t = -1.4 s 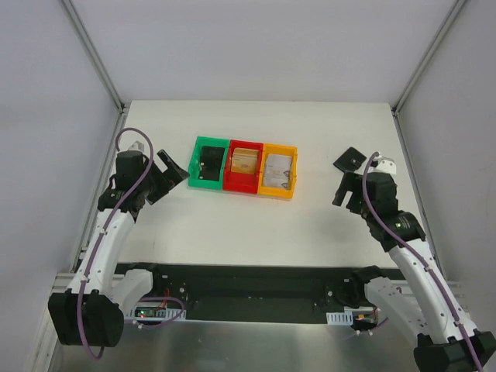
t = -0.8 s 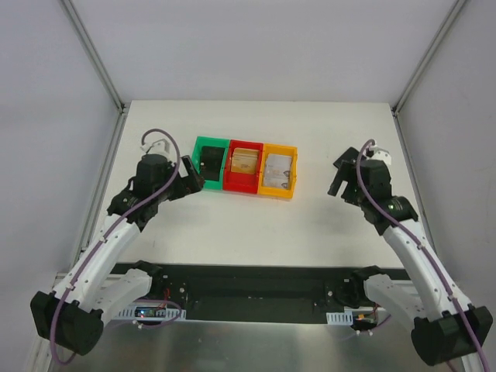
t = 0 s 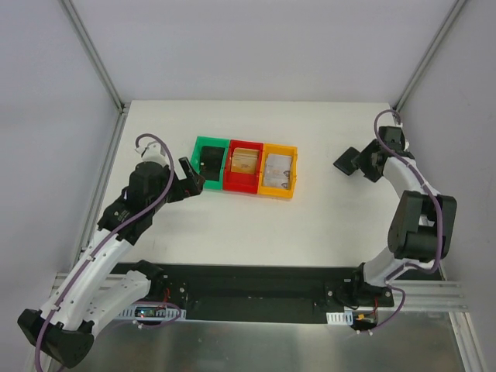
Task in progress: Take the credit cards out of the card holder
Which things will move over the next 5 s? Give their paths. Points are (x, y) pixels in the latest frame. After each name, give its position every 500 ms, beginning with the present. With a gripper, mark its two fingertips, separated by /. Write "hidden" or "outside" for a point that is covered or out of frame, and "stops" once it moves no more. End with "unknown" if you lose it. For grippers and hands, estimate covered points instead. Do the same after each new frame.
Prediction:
black card holder: (349, 161) (347, 162) (345, 162) (343, 163) (326, 193) (305, 216) (291, 228) (291, 229) (288, 228) (275, 229) (264, 229)
robot's left gripper: (178, 184)/(204, 179) (176, 190)/(202, 184) (176, 190)/(202, 184) (175, 190)/(201, 184) (181, 197)/(205, 191) (206, 216)/(228, 214) (231, 229)/(252, 229) (242, 222)/(263, 220) (249, 225)/(264, 225) (257, 222)/(270, 222) (247, 231)/(260, 231)
robot's right gripper: (356, 165)/(366, 174) (353, 158)/(364, 169) (350, 163)/(356, 169) (351, 171)/(351, 171) (337, 205)/(337, 205) (316, 224)/(316, 224) (302, 233)/(308, 235) (308, 227)/(321, 231) (295, 228)/(305, 230) (279, 230)/(287, 231) (268, 232)/(278, 232)

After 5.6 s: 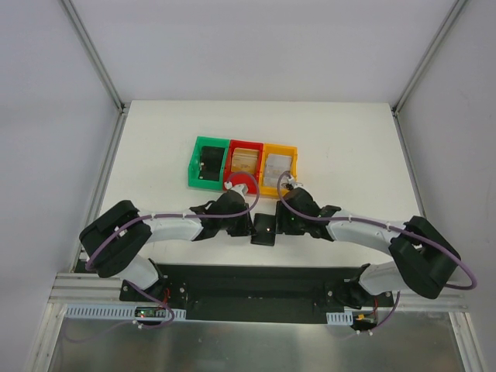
black card holder: (264, 229) (265, 230) (265, 234) (266, 237) (267, 239) (265, 238) (264, 237) (262, 235) (262, 234) (262, 234) (257, 233)
robot's left gripper: (254, 232)/(256, 232) (255, 233)/(257, 232) (255, 233)/(256, 233) (243, 234)/(258, 234) (248, 229)/(260, 231) (254, 228)/(264, 230) (250, 225)/(259, 227) (253, 225)/(260, 226) (251, 221)/(258, 223) (243, 221)/(251, 223) (253, 224)/(255, 227)
robot's right gripper: (273, 229)/(284, 229) (269, 231)/(276, 232) (273, 231)/(273, 231) (276, 239)/(276, 239) (278, 241)/(278, 241) (275, 238)/(275, 238) (274, 236)/(274, 236) (272, 236)/(272, 236) (272, 235)/(272, 235) (272, 234)/(272, 234) (268, 233)/(268, 233)

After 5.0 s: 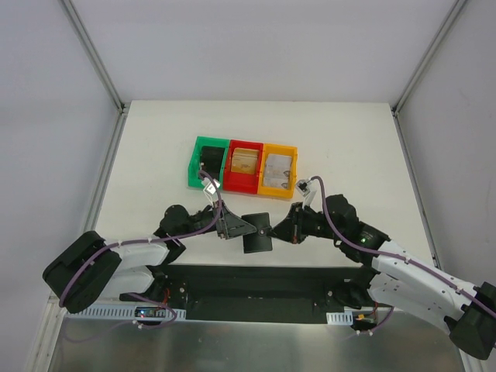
black card holder: (257, 232) (255, 234) (260, 215) (254, 215) (252, 216) (252, 216) (251, 215) (251, 215) stops
robot's left gripper: (253, 224)/(255, 227) (254, 226)/(254, 226) (259, 208)/(259, 208) (249, 212)/(251, 212) (249, 208)/(251, 208) (250, 208)/(252, 208) (250, 206)/(252, 206) (249, 207)/(251, 207) (249, 206)/(251, 206) stops
robot's right gripper: (268, 233)/(268, 233) (267, 233)/(267, 233) (274, 218)/(287, 213) (273, 211)/(288, 206) (262, 212)/(278, 206) (256, 213)/(271, 207) (253, 211)/(267, 206) (256, 210)/(263, 208) (258, 209)/(258, 209) stops

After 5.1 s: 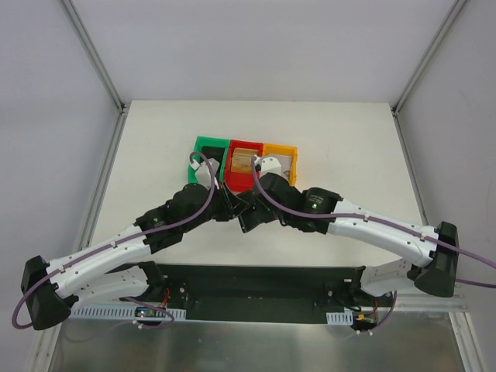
black card holder: (248, 212) (247, 211) (247, 209) (250, 212) (254, 214) (258, 218) (260, 221) (260, 221) (263, 220) (268, 217) (267, 217)
robot's left gripper: (246, 204)/(248, 204) (245, 203)/(247, 203) (243, 202)/(245, 202) (250, 213)/(251, 214) (248, 207)/(249, 209) (256, 210)/(255, 211) (259, 210)/(258, 211) (261, 207)/(259, 209) (258, 203)/(254, 207) (259, 201)/(253, 208) (256, 199)/(254, 207)
robot's right gripper: (258, 207)/(258, 207) (271, 207)/(271, 207) (279, 208)/(290, 205) (266, 205)/(284, 197) (270, 214)/(285, 205) (271, 218)/(283, 208) (267, 219)/(273, 212) (263, 218)/(264, 217) (270, 216)/(270, 216) (277, 214)/(277, 214) (280, 211)/(280, 211)

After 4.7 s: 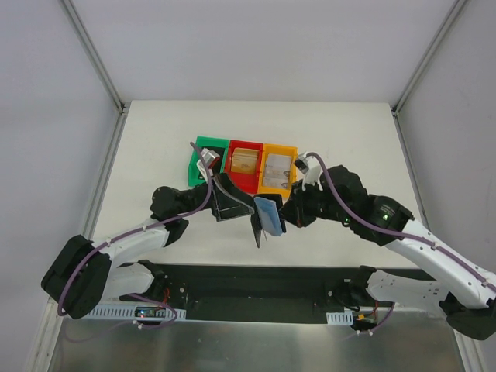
black card holder: (268, 218) (265, 217) (263, 215) (265, 209) (267, 206) (259, 203) (251, 200) (251, 197) (253, 192) (256, 187) (261, 184)
robot's left gripper: (259, 200)/(253, 208) (256, 200)/(255, 208) (250, 201)/(248, 214) (253, 210)/(253, 224) (238, 202)/(244, 218) (232, 190)/(230, 203) (238, 181)/(231, 191) (233, 178)/(222, 193) (231, 176)/(218, 194) (218, 184)/(206, 215) (203, 188)/(204, 217)
robot's right gripper: (278, 213)/(278, 213) (279, 212)/(279, 212) (279, 211)/(279, 211) (274, 211)/(274, 211) (276, 209)/(276, 209) (274, 208)/(274, 208) (268, 201)/(268, 201) (271, 201)/(271, 201) (271, 194)/(271, 194) (272, 188)/(272, 188) (279, 185)/(279, 185)

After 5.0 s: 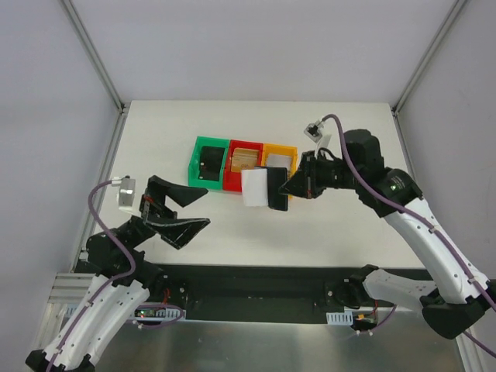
black card holder: (265, 188) (263, 208) (261, 226) (261, 236) stops
robot's left gripper: (206, 187)/(207, 215) (219, 195)/(221, 213) (223, 203)/(225, 217) (225, 208)/(229, 217) (226, 212)/(232, 219) (230, 223)/(236, 224) (242, 232)/(245, 232) (249, 233)/(253, 233) (243, 233)/(245, 233) (247, 235)/(248, 235) (256, 237)/(258, 237)
robot's right gripper: (280, 189)/(280, 189) (276, 214)/(276, 214) (268, 220)/(268, 220) (280, 238)/(280, 238) (284, 236)/(295, 237) (285, 235)/(287, 234) (287, 243)/(287, 243) stops

